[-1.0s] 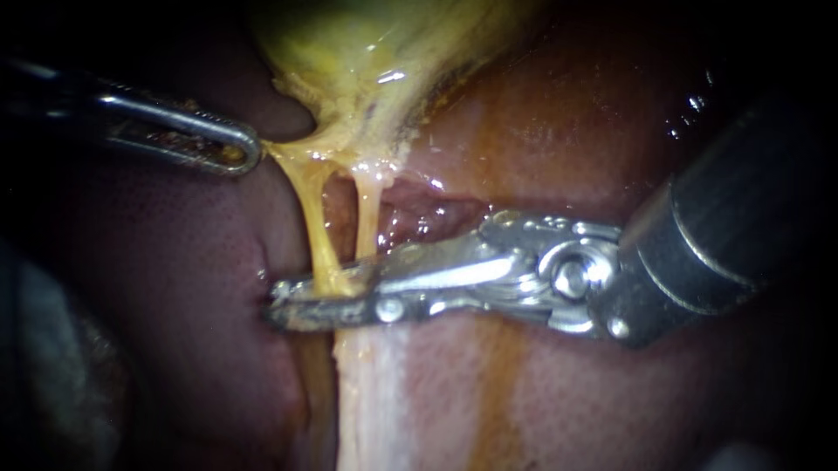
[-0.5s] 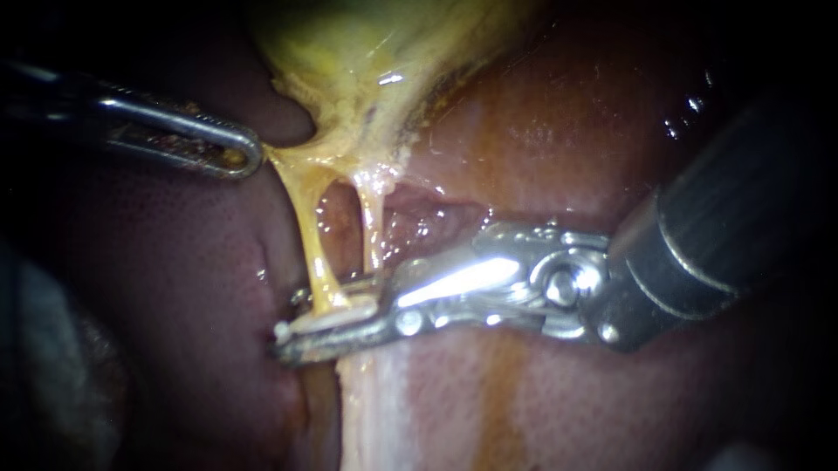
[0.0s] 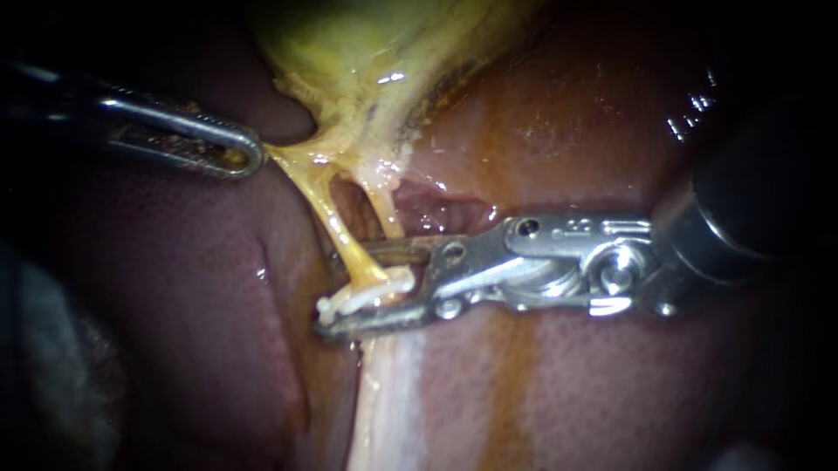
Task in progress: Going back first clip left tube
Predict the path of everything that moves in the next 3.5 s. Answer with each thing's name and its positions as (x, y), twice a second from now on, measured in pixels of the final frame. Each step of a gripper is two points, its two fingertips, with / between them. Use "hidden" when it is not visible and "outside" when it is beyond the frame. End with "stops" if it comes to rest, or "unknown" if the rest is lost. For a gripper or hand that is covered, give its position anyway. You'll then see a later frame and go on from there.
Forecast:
white surgical clip: (367, 296) (386, 288) (362, 287) (341, 304) (344, 302) (342, 300) (341, 301) (347, 306)
yellow tissue tube: (346, 243) (352, 235) (338, 237) (328, 244) (331, 244) (330, 242) (330, 242) (337, 246)
left gripper: (264, 149)/(259, 161) (264, 149)/(259, 161) (265, 151)/(260, 162) (266, 152)/(261, 164) (267, 152)/(262, 164) (267, 153)/(262, 164) (266, 153)/(261, 165) (278, 158)/(273, 171)
right gripper: (334, 256)/(317, 335) (363, 247)/(354, 340) (342, 241)/(331, 331) (309, 262)/(298, 343) (318, 269)/(309, 350) (336, 241)/(322, 323) (421, 222)/(419, 313) (485, 207)/(488, 302)

